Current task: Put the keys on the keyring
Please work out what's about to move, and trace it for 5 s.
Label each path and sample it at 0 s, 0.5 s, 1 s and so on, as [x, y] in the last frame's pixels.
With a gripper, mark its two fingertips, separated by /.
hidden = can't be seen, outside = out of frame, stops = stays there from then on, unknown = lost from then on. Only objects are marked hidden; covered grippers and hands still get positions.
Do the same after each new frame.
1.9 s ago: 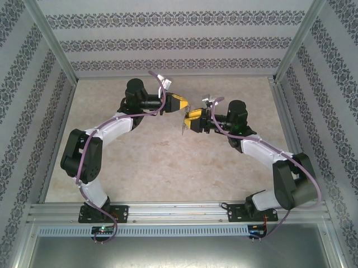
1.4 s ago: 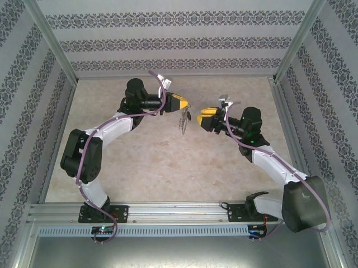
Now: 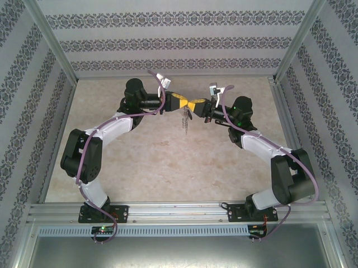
metal hoop with keyrings: [186, 120] [188, 120] [187, 116] [192, 114] [192, 113] [187, 111] [183, 108] [181, 106] stops
black-headed key: [189, 113] [191, 113] [192, 109] [195, 106] [195, 105] [190, 102] [186, 99] [184, 98] stops
robot's left gripper: [187, 102]/[187, 102] [187, 100]/[187, 101] [181, 101]/[184, 106] [175, 98]/[184, 109] [163, 86]/[174, 90] [161, 80]/[169, 83] [170, 86]/[175, 88] [176, 88]/[179, 89] [177, 86]/[179, 86] [181, 88]/[182, 88] [181, 85]/[181, 86]
robot's right gripper: [188, 104]/[189, 104] [190, 104]/[190, 104] [193, 98]/[193, 98] [197, 98]/[197, 98] [196, 98]/[196, 98] [191, 95]/[191, 95] [184, 91]/[184, 91] [184, 86]/[184, 86] stops

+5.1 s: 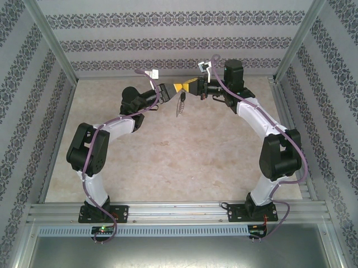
metal hoop with keyrings: [180, 104] [181, 104] [182, 105] [185, 108] [185, 109] [182, 110] [183, 111] [183, 111] [178, 109] [182, 110] [183, 111]
black-headed key: [183, 95] [184, 96] [185, 97] [186, 98] [187, 100] stops
robot's left gripper: [181, 85]/[181, 86] [181, 86]/[181, 86] [182, 87]/[182, 87] [183, 89]/[183, 89] [184, 90]/[184, 90] stops
robot's right gripper: [184, 86]/[184, 85] [184, 85]/[184, 85] [184, 87]/[186, 85] [198, 99]/[202, 96] [190, 108]/[195, 104] [184, 105]/[188, 100] [184, 107]/[186, 105] [184, 108]/[185, 108] [180, 109]/[181, 109] [180, 116]/[182, 113] [195, 112]/[199, 109]

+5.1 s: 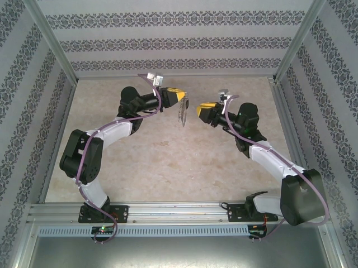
robot's right gripper: [197, 108]/[200, 106] [195, 92]/[197, 91] [190, 98]/[192, 96] [188, 101]/[192, 99] [187, 103]/[190, 101] [187, 103]/[187, 103] [183, 104]/[183, 104] [181, 103]/[181, 103] [198, 102]/[201, 100] [196, 96]/[198, 95] [192, 94]/[193, 93]

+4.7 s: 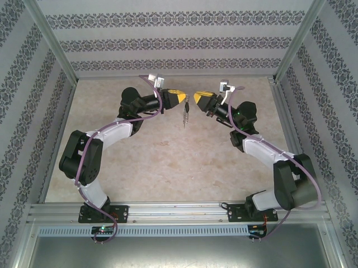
metal hoop with keyrings: [186, 114] [186, 114] [186, 115] [186, 115] [187, 114] [190, 113] [187, 116] [188, 116] stops
robot's left gripper: [185, 95]/[185, 95] [185, 95]/[185, 95] [186, 96]/[186, 96] [186, 96]/[186, 96] [186, 96]/[187, 96] [184, 90]/[185, 96] [184, 95]/[186, 102] [186, 100]/[188, 104] [189, 99]/[191, 103] stops
robot's right gripper: [195, 95]/[196, 93] [190, 95]/[191, 94] [188, 95]/[189, 95] [189, 96]/[189, 96] [190, 96]/[190, 96] [193, 93]/[193, 93] [192, 99]/[192, 98] stops

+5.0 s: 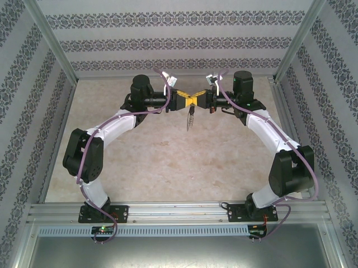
robot's right gripper: [191, 99]/[191, 99] [192, 98]/[192, 98] [192, 98]/[192, 98] [192, 97]/[192, 97] [192, 97]/[192, 97] [202, 94]/[206, 91] [205, 111]/[209, 108] [197, 115]/[201, 111] [193, 113]/[195, 108] [193, 113]/[194, 111] [195, 113]/[195, 113]

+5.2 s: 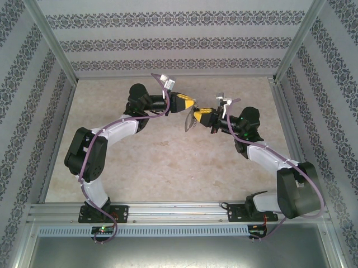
metal hoop with keyrings: [190, 119] [186, 114] [187, 118] [191, 113] [190, 110] [189, 113] [190, 117] [193, 119] [188, 117] [190, 118] [194, 119]
robot's left gripper: [193, 102]/[193, 102] [193, 102]/[193, 102] [192, 102]/[192, 102] [192, 102]/[192, 102] [191, 101]/[191, 102] [192, 101]/[192, 101] [192, 101]/[192, 101] [192, 101]/[192, 101] [192, 101]/[192, 101] [191, 100]/[191, 100] [188, 91]/[190, 103]
robot's right gripper: [195, 113]/[195, 113] [191, 114]/[191, 114] [193, 114]/[193, 114] [190, 113]/[190, 113] [187, 112]/[187, 112] [200, 116]/[203, 112] [203, 106]/[207, 103] [197, 102]/[200, 100] [195, 100]/[197, 98] [194, 99]/[194, 99] [197, 98]/[197, 98]

